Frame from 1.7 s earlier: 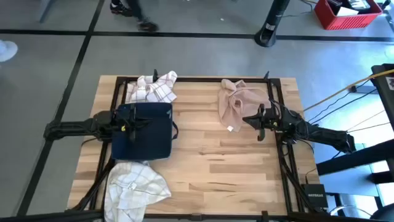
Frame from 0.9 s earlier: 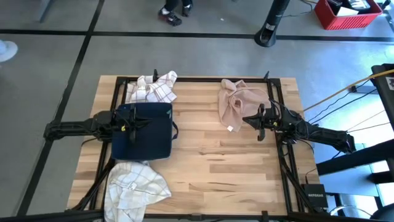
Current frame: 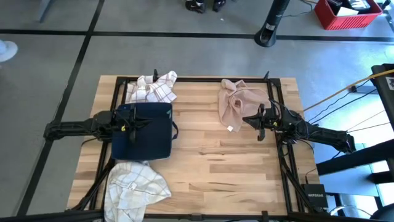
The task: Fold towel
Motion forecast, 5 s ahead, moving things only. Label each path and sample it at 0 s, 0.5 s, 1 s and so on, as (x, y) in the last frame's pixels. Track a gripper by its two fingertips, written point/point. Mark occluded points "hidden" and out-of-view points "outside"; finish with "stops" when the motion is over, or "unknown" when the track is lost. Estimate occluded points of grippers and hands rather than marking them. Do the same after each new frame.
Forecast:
dark blue fabric bin: (143, 131) (143, 131) (143, 131) (143, 131) (143, 131) (143, 131) (143, 131) (143, 133) (145, 135) (157, 131) (178, 118)
robot's left gripper: (152, 120)/(152, 120) (152, 120)/(152, 120) (152, 119)/(152, 119) (149, 116)/(149, 116) (148, 114)/(148, 114) (159, 109)/(159, 109) (160, 93)/(162, 96) (156, 101)/(158, 107) (158, 112)/(159, 113) (167, 106)/(167, 106) (187, 90)/(187, 90)
robot's right gripper: (242, 119)/(242, 119) (242, 119)/(242, 119) (242, 119)/(242, 118) (243, 114)/(243, 114) (245, 110)/(245, 109) stops

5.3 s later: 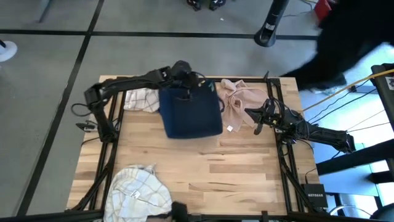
dark blue fabric bin: (190, 110) (192, 103) (193, 96) stops
white checked towel: (136, 195) (136, 195) (136, 195) (136, 195) (136, 195) (136, 195) (136, 195) (136, 195) (137, 194) (139, 188) (174, 165)
robot's left gripper: (198, 81)/(198, 81) (200, 67)/(200, 70) (194, 67)/(197, 76) (164, 124)/(166, 133) (147, 175)/(149, 185) (142, 196)/(143, 205) (138, 200)/(138, 206) (141, 203)/(141, 206) (150, 193)/(150, 193) (173, 146)/(173, 146) (188, 107)/(188, 107)
robot's right gripper: (245, 110)/(245, 109) (245, 109)/(245, 109) (245, 109)/(246, 107) (245, 115)/(246, 110) (244, 117)/(245, 112) (245, 117)/(245, 112) (245, 117)/(245, 112) (245, 117)/(245, 111) (247, 119)/(247, 112) (242, 118)/(241, 112) (223, 116)/(223, 109)

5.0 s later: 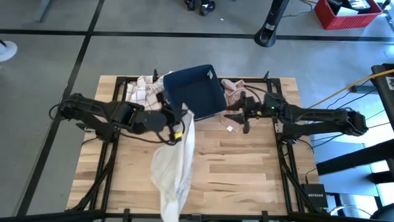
white checked towel: (174, 165) (191, 142) (191, 142) (192, 141) (196, 136) (202, 127) (208, 118) (211, 132) (214, 152) (206, 160) (198, 165)
robot's left gripper: (188, 107)/(188, 107) (189, 88)/(189, 88) (189, 87)/(189, 87) (188, 87)/(189, 87) (184, 100)/(184, 100) (171, 106)/(171, 106) (162, 102)/(162, 102) (167, 139)/(167, 139) (164, 182)/(164, 182) (158, 153)/(158, 153) (146, 161)/(146, 161)
robot's right gripper: (223, 116)/(223, 109) (217, 139)/(214, 129) (206, 150)/(205, 141) (198, 144)/(199, 140) (216, 131)/(216, 130) (239, 109)/(239, 109) (247, 91)/(247, 91) (243, 114)/(243, 113) (247, 145)/(247, 144) (229, 126)/(229, 126) (205, 142)/(205, 141)

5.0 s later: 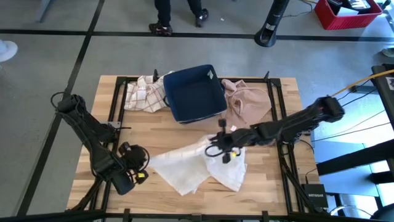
white checked towel: (198, 165) (195, 165) (194, 165) (192, 165) (190, 166) (187, 168) (185, 170) (184, 171) (184, 171) (184, 171) (181, 168)
robot's left gripper: (146, 161)/(146, 161) (148, 161)/(148, 161) (146, 159)/(150, 165) (165, 155)/(168, 163) (183, 147)/(184, 155) (201, 141)/(202, 149) (212, 141)/(212, 148) (214, 141)/(213, 148) (216, 145)/(215, 152) (212, 147)/(212, 147) (193, 157)/(193, 157)
robot's right gripper: (205, 142)/(205, 141) (200, 146)/(199, 140) (236, 156)/(236, 145) (241, 164)/(244, 158) (231, 160)/(233, 155) (219, 157)/(219, 156) (212, 171)/(212, 171) (213, 174)/(212, 173) (212, 173)/(212, 173) (213, 173)/(213, 172) (216, 161)/(216, 160)

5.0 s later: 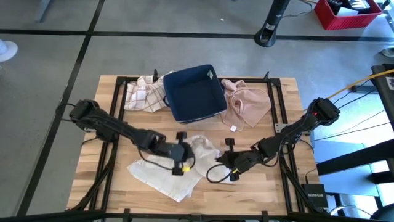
robot's left gripper: (193, 157)/(193, 157) (186, 170)/(186, 172) (196, 161)/(197, 167) (191, 165)/(192, 171) (192, 166)/(192, 166) (184, 183)/(184, 183) (180, 177)/(180, 177) stops
robot's right gripper: (216, 161)/(216, 160) (215, 165)/(214, 157) (215, 168)/(214, 159) (215, 168)/(214, 158) (215, 167)/(214, 158) (210, 170)/(208, 160) (203, 170)/(201, 161) (219, 179)/(217, 169) (192, 171)/(190, 162) (192, 177)/(188, 169) (190, 173)/(188, 168)

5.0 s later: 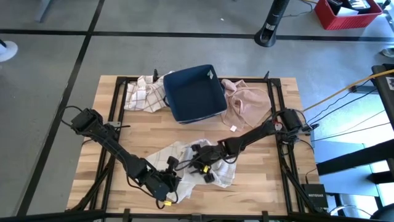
robot's left gripper: (182, 179)/(182, 179) (181, 180)/(181, 180) (185, 180)/(185, 180) (182, 178)/(182, 178) (174, 178)/(174, 178) (173, 172)/(175, 178) (177, 168)/(179, 173) (181, 165)/(181, 166) (184, 163)/(184, 163) (181, 144)/(181, 144) (176, 134)/(176, 135)
robot's right gripper: (190, 173)/(188, 168) (189, 170)/(188, 165) (188, 175)/(185, 164) (186, 176)/(184, 171) (190, 169)/(189, 164) (192, 170)/(189, 160) (193, 169)/(191, 159) (194, 168)/(191, 158) (219, 176)/(216, 166) (235, 172)/(233, 162) (235, 159)/(234, 150)

